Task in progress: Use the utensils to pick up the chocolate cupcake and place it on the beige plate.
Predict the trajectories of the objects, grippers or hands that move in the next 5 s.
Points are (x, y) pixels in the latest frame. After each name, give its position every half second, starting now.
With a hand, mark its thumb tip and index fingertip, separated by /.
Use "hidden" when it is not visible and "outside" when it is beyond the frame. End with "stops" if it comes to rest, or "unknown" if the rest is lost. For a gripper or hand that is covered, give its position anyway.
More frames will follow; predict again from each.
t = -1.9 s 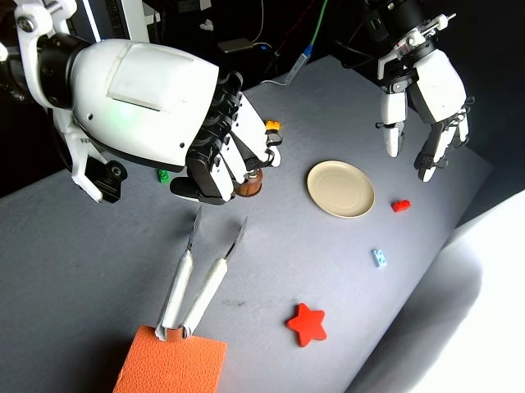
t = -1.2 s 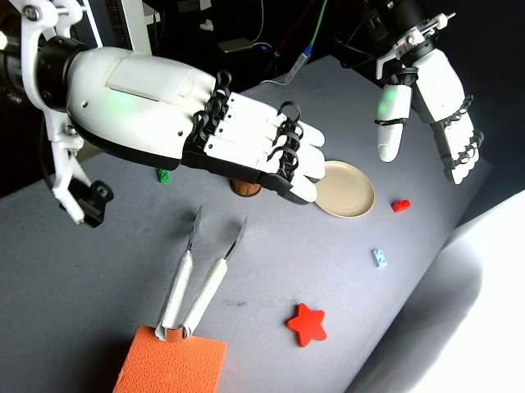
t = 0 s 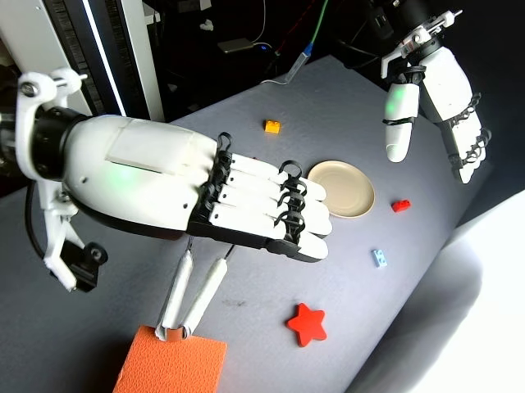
left robot hand: (209, 188)/(324, 194) (189, 224)/(288, 238) (182, 232)/(275, 246) (177, 242)/(266, 253) (170, 254)/(259, 267) (168, 268)/(254, 283) (171, 270)/(253, 285) (174, 270)/(251, 284) (176, 271)/(247, 285) (178, 271)/(244, 285) (180, 270)/(237, 284)

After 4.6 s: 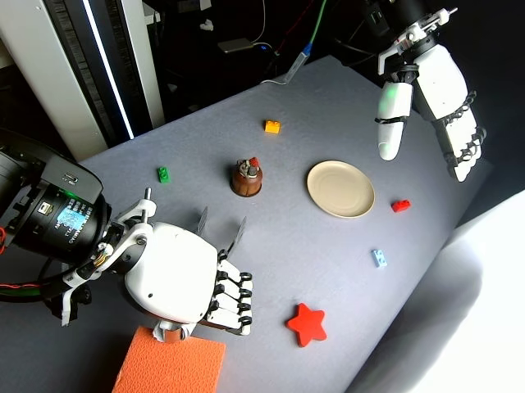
white-handled metal tongs: (198, 281) (196, 281) (194, 281) (193, 280) (193, 279) (195, 271) (197, 261) (199, 243) (204, 223) (214, 209) (221, 201)
left robot hand: (179, 271)/(243, 285) (180, 270)/(236, 284) (181, 269)/(229, 284) (182, 268)/(225, 283) (182, 267)/(224, 281) (184, 259)/(226, 273) (185, 249)/(228, 264) (187, 233)/(231, 246) (191, 215)/(235, 227) (200, 203)/(242, 215) (206, 197)/(247, 209)

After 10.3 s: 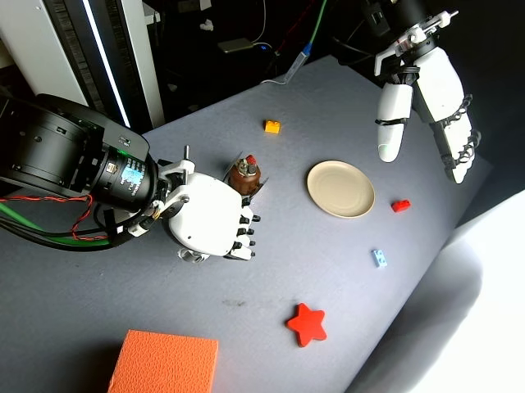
white-handled metal tongs: (221, 213) (221, 213) (218, 210) (215, 207) (217, 205) (238, 207) (272, 212) (304, 219) (322, 220) (327, 222) (327, 224)
chocolate cupcake: (244, 177) (243, 175) (240, 175) (237, 174) (235, 173) (256, 171) (292, 171) (322, 176) (338, 181) (343, 184) (343, 187)
left robot hand: (208, 205)/(242, 219) (208, 205)/(240, 219) (206, 202)/(238, 214) (204, 199)/(236, 210) (205, 197)/(237, 207) (226, 199)/(259, 210) (260, 204)/(293, 215) (292, 211)/(325, 222) (310, 214)/(341, 224) (316, 216)/(346, 226) (316, 219)/(346, 229)

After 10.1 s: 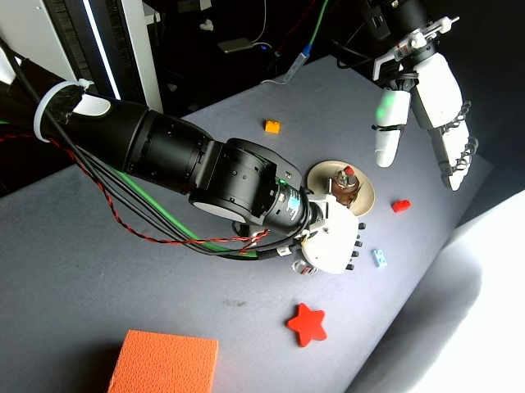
white-handled metal tongs: (325, 226) (325, 226) (324, 226) (323, 226) (324, 227) (323, 227) (329, 231) (316, 222) (276, 221) (254, 225) (242, 227)
left robot hand: (313, 221)/(345, 232) (312, 221)/(345, 232) (311, 221)/(345, 232) (311, 221)/(345, 233) (310, 221)/(346, 233) (308, 221)/(346, 234) (314, 226)/(354, 237) (301, 216)/(342, 228) (262, 214)/(304, 223) (241, 217)/(283, 221) (230, 220)/(270, 222)

